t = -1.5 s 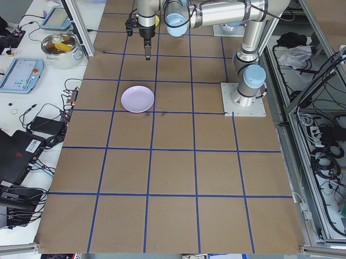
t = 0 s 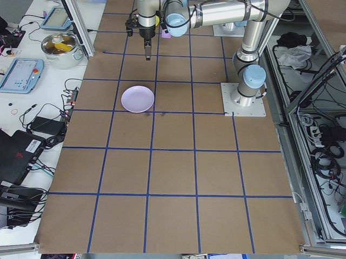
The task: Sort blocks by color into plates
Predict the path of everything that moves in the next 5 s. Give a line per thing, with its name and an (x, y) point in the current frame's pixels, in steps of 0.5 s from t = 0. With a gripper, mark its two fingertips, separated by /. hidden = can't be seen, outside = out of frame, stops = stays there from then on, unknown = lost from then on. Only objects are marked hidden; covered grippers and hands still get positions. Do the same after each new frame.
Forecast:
purple block: (167, 32) (167, 46) (168, 56) (168, 58) (169, 59) (169, 59) (169, 59) (169, 59) (169, 59) (167, 59) (158, 64)
left gripper: (148, 60)/(148, 56) (148, 61)/(148, 56) (149, 61)/(149, 56) (151, 60)/(151, 55) (155, 59)/(154, 55) (160, 58)/(160, 54) (166, 57)/(165, 53) (167, 58)/(166, 55) (168, 60)/(167, 56) (167, 61)/(167, 58) (158, 65)/(158, 62)
right gripper: (166, 33)/(166, 30) (167, 47)/(167, 44) (168, 57)/(168, 53) outside outside outside outside outside outside outside outside

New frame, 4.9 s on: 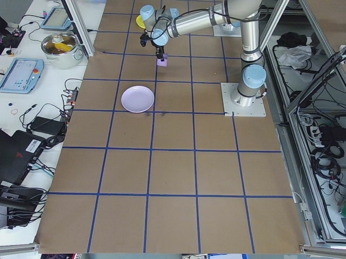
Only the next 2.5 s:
purple block: (162, 60) (148, 76) (136, 90) (132, 99) stops
left gripper: (162, 61)/(162, 58) (147, 77)/(147, 74) (135, 91)/(135, 87) (133, 96)/(131, 93) (141, 77)/(140, 73) (150, 57)/(150, 52)

